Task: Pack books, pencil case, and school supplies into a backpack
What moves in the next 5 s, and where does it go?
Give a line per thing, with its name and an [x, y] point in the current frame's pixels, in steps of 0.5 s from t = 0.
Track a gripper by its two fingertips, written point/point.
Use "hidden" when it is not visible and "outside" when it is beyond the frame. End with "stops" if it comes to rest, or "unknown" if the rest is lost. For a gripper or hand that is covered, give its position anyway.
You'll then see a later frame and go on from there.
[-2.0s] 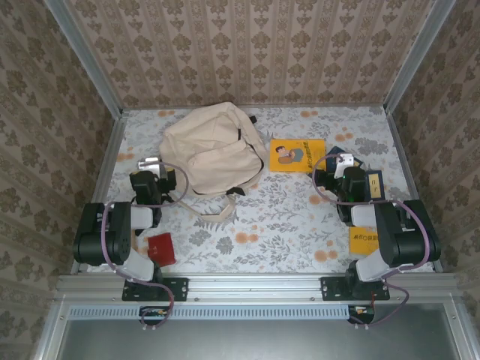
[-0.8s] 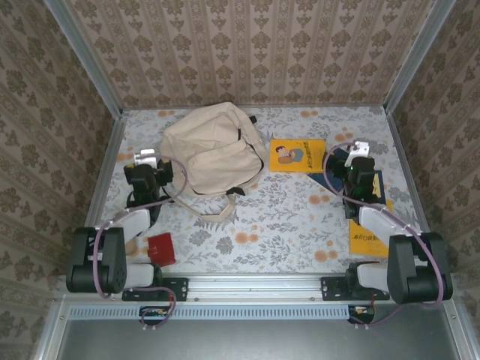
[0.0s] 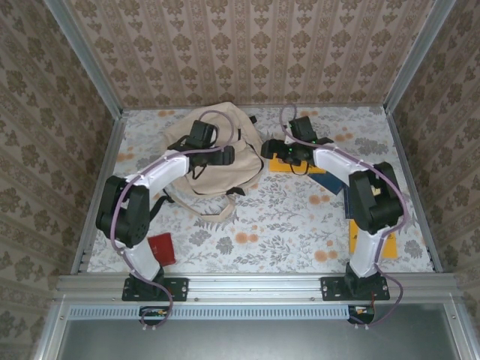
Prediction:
beige backpack: [214, 150] [214, 150] [212, 150] [206, 166] [205, 166] [206, 166] [206, 166] [206, 166] [204, 166] [201, 164] [201, 160]
robot's left gripper: [207, 154]/[230, 153] [209, 167]/[223, 163] [203, 169]/[214, 164] [204, 168]/[217, 165] [236, 176]/[243, 174] [240, 177]/[243, 176] [242, 176]/[247, 174] [244, 175]/[244, 175] [239, 172]/[239, 172] [228, 190]/[228, 190] [212, 201]/[212, 201]
robot's right gripper: [263, 150]/[282, 154] [255, 146]/[267, 148] [256, 149]/[263, 150] [242, 189]/[250, 190] [255, 169]/[264, 173] [256, 173]/[265, 177] [255, 174]/[263, 178] [253, 173]/[261, 178] [243, 170]/[252, 175] [244, 169]/[244, 169] [249, 162]/[249, 163]

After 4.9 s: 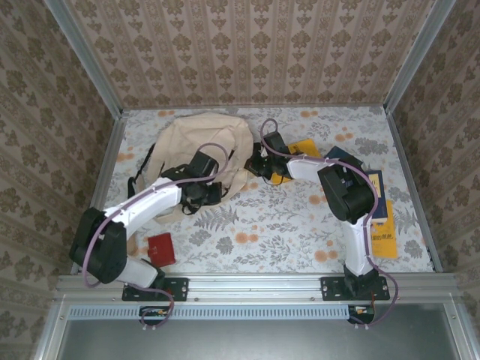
beige backpack: [200, 160] [205, 156] [207, 154] [207, 155] [207, 154] [207, 154] [207, 154] [209, 155] [211, 156] [209, 156] [203, 158]
robot's left gripper: [217, 198]/[217, 198] [207, 199]/[215, 199] [230, 179]/[242, 181] [236, 177]/[236, 177] [228, 187]/[228, 187] [214, 189]/[214, 189] [208, 189]/[208, 189] [226, 184]/[226, 184] [227, 183]/[227, 183] [199, 186]/[199, 186] [208, 185]/[208, 185]
robot's right gripper: [246, 165]/[246, 165] [251, 158]/[252, 158] [250, 162]/[250, 162] [249, 162]/[249, 163] [251, 159]/[251, 160] [252, 161]/[253, 161] [251, 158]/[257, 163] [246, 186]/[255, 196] [241, 182]/[242, 184] [264, 171]/[264, 171] [234, 183]/[243, 193]

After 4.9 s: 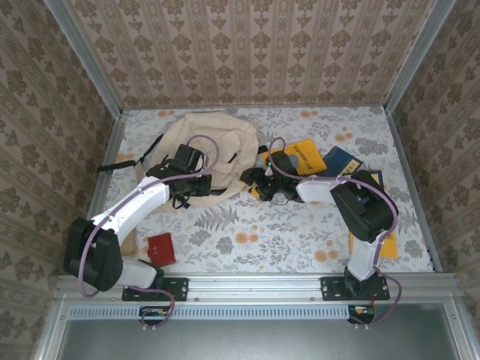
beige backpack: [203, 158] [203, 158] [209, 157] [219, 156] [227, 159] stops
robot's left gripper: [207, 186]/[207, 186] [209, 184]/[209, 184] [200, 185]/[200, 185] [203, 178]/[203, 178] [235, 173]/[235, 173] [238, 178]/[238, 178] [197, 189]/[197, 189] [188, 182]/[188, 182] [209, 178]/[209, 178] [219, 175]/[219, 175] [223, 176]/[223, 176]
robot's right gripper: [240, 179]/[249, 189] [233, 183]/[238, 189] [260, 170]/[261, 170] [272, 160]/[282, 171] [258, 178]/[266, 189] [259, 188]/[266, 197] [262, 183]/[263, 184] [258, 174]/[261, 178] [266, 166]/[279, 175] [250, 179]/[259, 190] [248, 182]/[254, 193]

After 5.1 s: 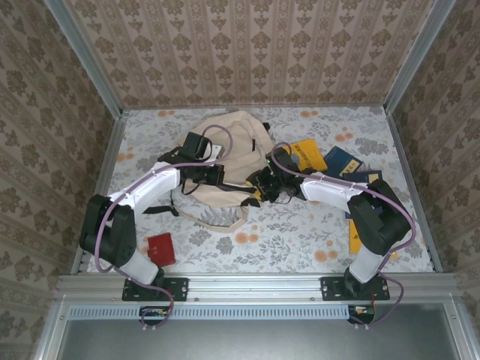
beige backpack: [227, 159] [227, 159] [227, 160] [228, 160] [228, 161] [224, 158] [223, 157] [223, 157] [204, 157] [198, 156] [198, 156]
yellow picture book: [295, 163] [295, 163] [295, 163] [296, 162] [296, 160] [296, 160] [296, 160] [295, 163] [279, 183] [275, 188] [278, 193]
robot's left gripper: [223, 176]/[223, 176] [223, 176]/[223, 176] [211, 177]/[211, 177] [207, 181]/[207, 181] [194, 179]/[194, 179] [162, 164]/[179, 158] [210, 154]/[228, 153] [225, 165]/[236, 163] [191, 164]/[203, 160] [213, 161]/[229, 157] [234, 189]/[251, 186]
robot's right gripper: [247, 181]/[252, 190] [245, 174]/[250, 180] [250, 195]/[250, 195] [255, 199]/[256, 200] [248, 188]/[249, 188] [238, 174]/[255, 182] [285, 149]/[302, 156] [284, 156]/[301, 162] [265, 182]/[281, 188] [269, 166]/[289, 169] [286, 197]/[305, 202]

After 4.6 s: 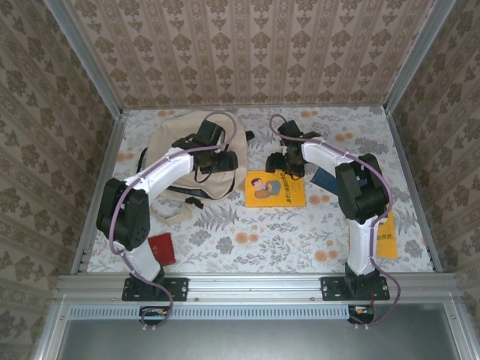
yellow picture book: [275, 188] [279, 194] [282, 200] [282, 202] [276, 195] [266, 181] [257, 167] [250, 157] [239, 124] stops
robot's left gripper: [217, 166]/[234, 163] [237, 196]/[254, 192] [256, 206]/[268, 203] [263, 206]/[267, 205] [262, 206]/[265, 204] [242, 189]/[254, 183] [239, 169]/[250, 162] [239, 151]/[240, 149] [228, 121]/[229, 120] [226, 115]/[227, 113] [221, 123]/[222, 118]
robot's right gripper: [271, 169]/[291, 172] [285, 205]/[304, 210] [291, 197]/[307, 200] [289, 201]/[300, 202] [284, 198]/[289, 199] [281, 185]/[283, 186] [268, 167]/[269, 167] [271, 154]/[283, 164] [251, 144]/[257, 161] [242, 125]/[243, 144] [245, 132]/[245, 137]

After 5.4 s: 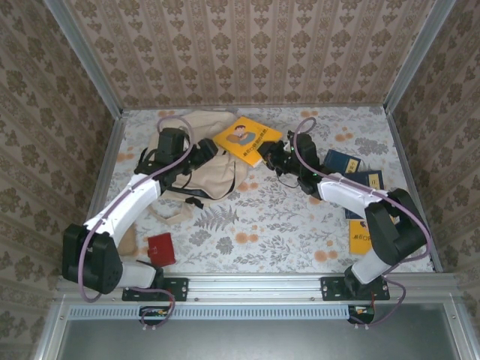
beige backpack: [197, 156] [197, 156] [197, 156] [197, 156] [197, 156] [197, 155] [198, 155] [220, 153] [243, 150] [246, 151] [243, 148]
yellow picture book: [247, 140] [273, 152] [282, 157] [288, 161] [293, 164] [293, 164] [291, 164] [295, 162] [284, 158] [259, 144] [246, 137]
robot's left gripper: [198, 159]/[214, 147] [209, 163]/[230, 173] [214, 184]/[226, 194] [205, 187]/[216, 201] [206, 183]/[212, 193] [201, 173]/[207, 185] [189, 172]/[192, 175] [215, 156]/[215, 157] [248, 133]/[248, 133] [247, 131]/[248, 131] [240, 127]/[241, 127]
robot's right gripper: [257, 146]/[259, 149] [283, 159]/[285, 161] [300, 168]/[303, 170] [300, 168]/[302, 170] [300, 168]/[302, 170] [300, 168]/[302, 170] [298, 168]/[300, 171] [302, 168]/[304, 170] [294, 167]/[296, 169] [258, 150]/[260, 153] [243, 136]/[247, 144]

